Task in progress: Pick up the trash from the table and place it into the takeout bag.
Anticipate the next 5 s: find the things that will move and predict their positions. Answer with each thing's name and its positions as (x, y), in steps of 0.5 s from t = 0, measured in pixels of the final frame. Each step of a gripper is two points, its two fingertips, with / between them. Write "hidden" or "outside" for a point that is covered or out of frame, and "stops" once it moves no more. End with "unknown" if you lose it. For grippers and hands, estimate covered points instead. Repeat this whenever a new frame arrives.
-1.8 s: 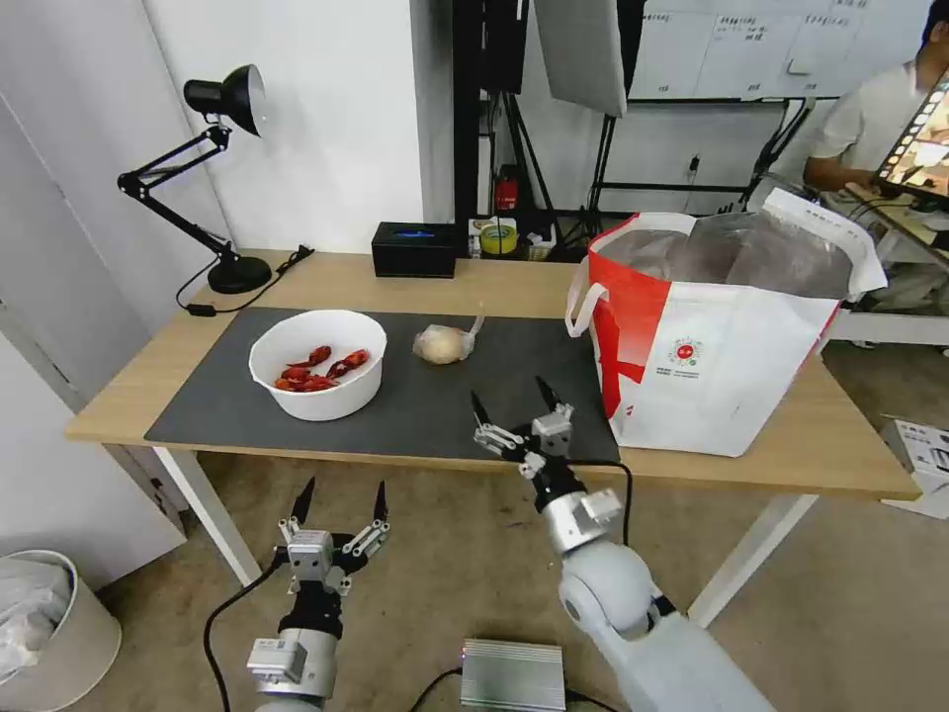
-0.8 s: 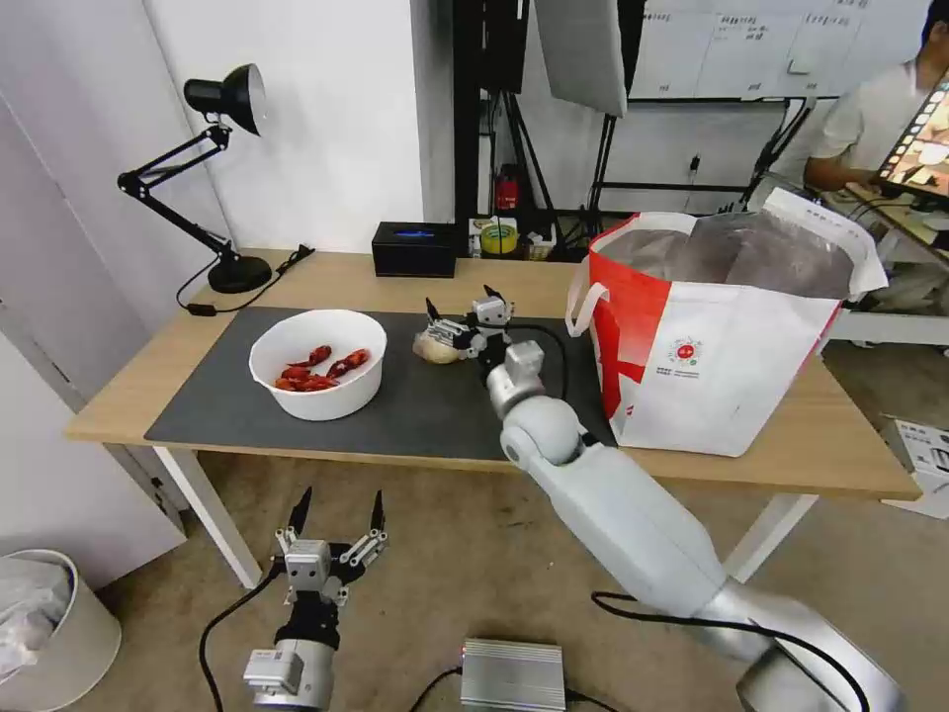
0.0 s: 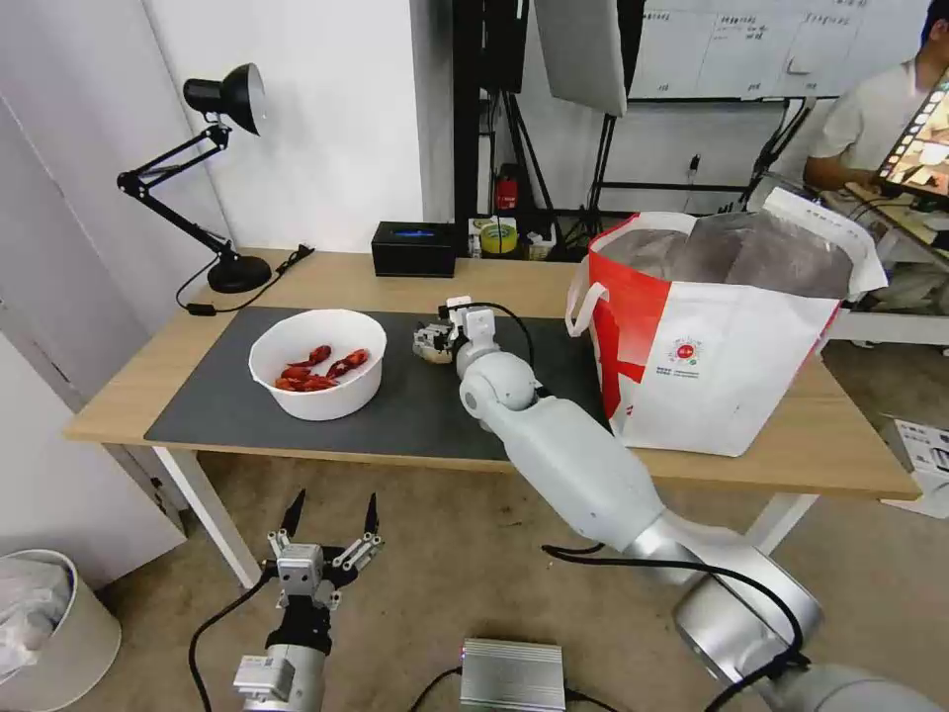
food scrap in clear plastic wrap: (443, 343) (443, 343) (446, 343) (451, 337) (457, 329) (479, 342) (506, 359) (566, 321) (626, 283) (731, 175) (783, 171)
right gripper: (418, 325)/(473, 311) (419, 333)/(473, 319) (431, 338)/(460, 330) (440, 336)/(454, 332) (449, 330)/(461, 328) (475, 350)/(487, 346) (506, 375)/(517, 371) (563, 339)/(577, 334) (620, 302)/(636, 298) (716, 194)/(734, 190) (771, 178)/(784, 175)

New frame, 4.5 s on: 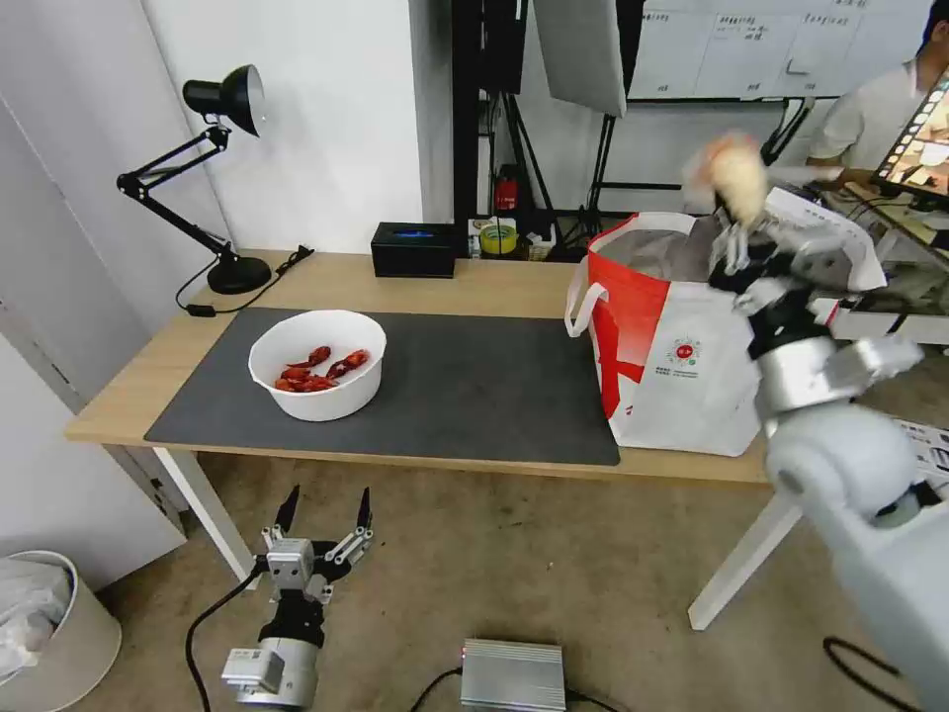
food scrap in clear plastic wrap: (731, 175) (783, 171) (750, 234) (735, 233) hidden hidden hidden hidden hidden hidden hidden
right gripper: (716, 194)/(734, 190) (771, 178)/(784, 175) (740, 243)/(752, 237) (722, 240)/(735, 234) (706, 218)/(764, 205) (663, 248)/(731, 236) (621, 277)/(698, 267) (616, 370)/(693, 364) (599, 413)/(675, 406) (578, 439)/(652, 430) (556, 466)/(629, 454)

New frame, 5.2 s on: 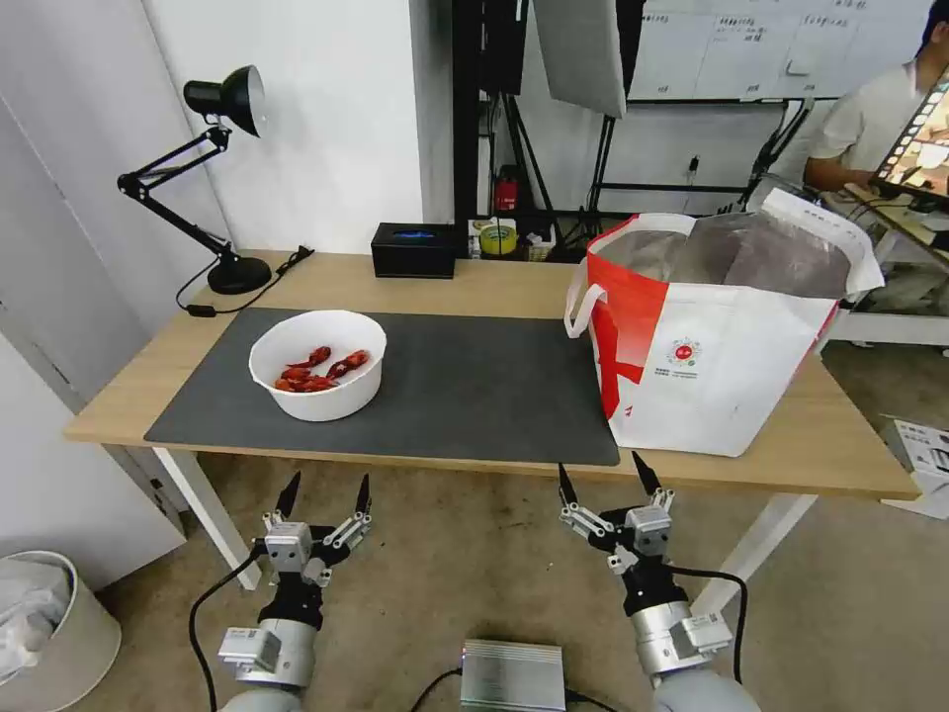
white bowl with crayfish shells: (317, 363) (317, 363) (317, 363) (317, 363) (317, 363) (317, 363) (317, 363) (316, 362) (323, 360) (330, 358) (339, 358)
left gripper: (300, 470)/(368, 473) (275, 445)/(345, 448) (254, 410)/(322, 415) (244, 360)/(308, 368) (245, 334)/(303, 340) (235, 327)/(288, 335) (243, 339)/(289, 342) (257, 359)/(295, 352) (266, 358)/(294, 352) (275, 356)/(292, 350) (285, 354)/(293, 348)

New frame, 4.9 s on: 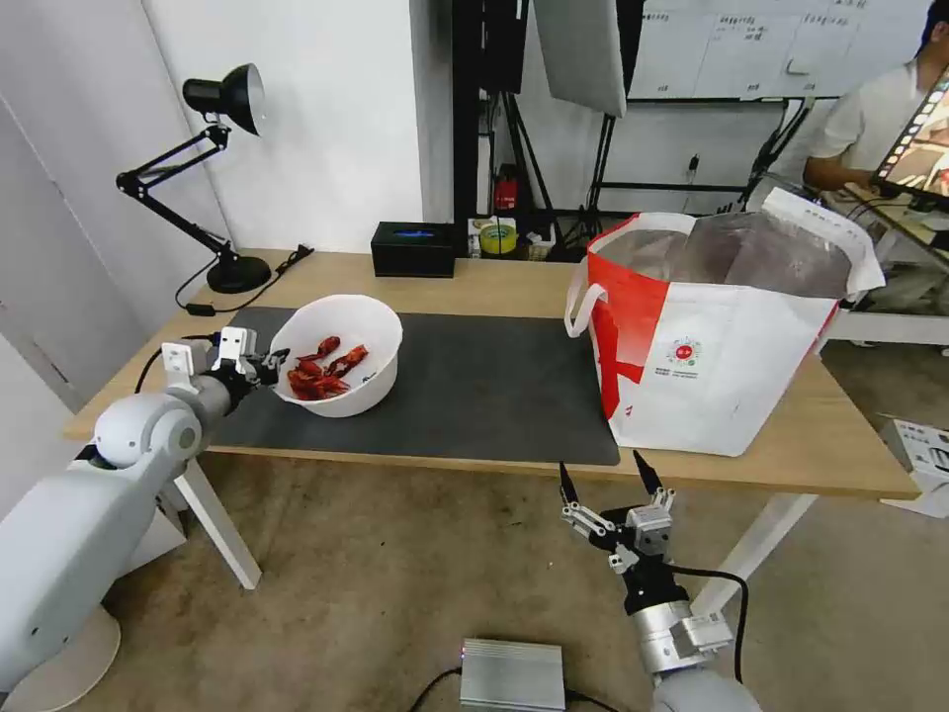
white bowl with crayfish shells: (337, 356) (353, 372) (388, 380) (441, 369) (529, 337) (623, 298) (708, 259) (775, 222) (781, 195) (718, 198) (703, 222)
left gripper: (283, 355)/(291, 349) (300, 350)/(305, 346) (336, 346)/(342, 341) (384, 333)/(391, 328) (462, 298)/(469, 293) (544, 253)/(551, 248) (617, 212)/(625, 208) (674, 176)/(683, 174) (682, 153)/(691, 150) (645, 161)/(654, 158) (632, 187)/(641, 185)

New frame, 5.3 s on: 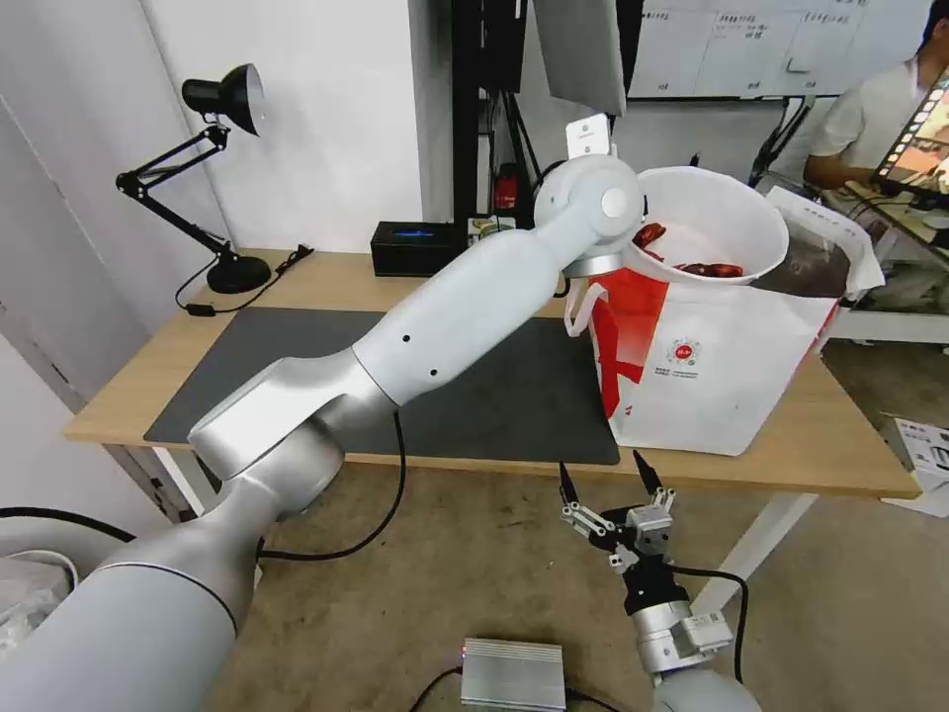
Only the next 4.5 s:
left gripper: (627, 202)/(636, 199) (621, 197)/(660, 202) (614, 193)/(684, 206) (565, 188)/(630, 194) (442, 243)/(507, 254) (371, 307)/(431, 317) (308, 365)/(371, 374) (282, 412)/(349, 418) (276, 435)/(344, 444) (274, 438)/(344, 448)

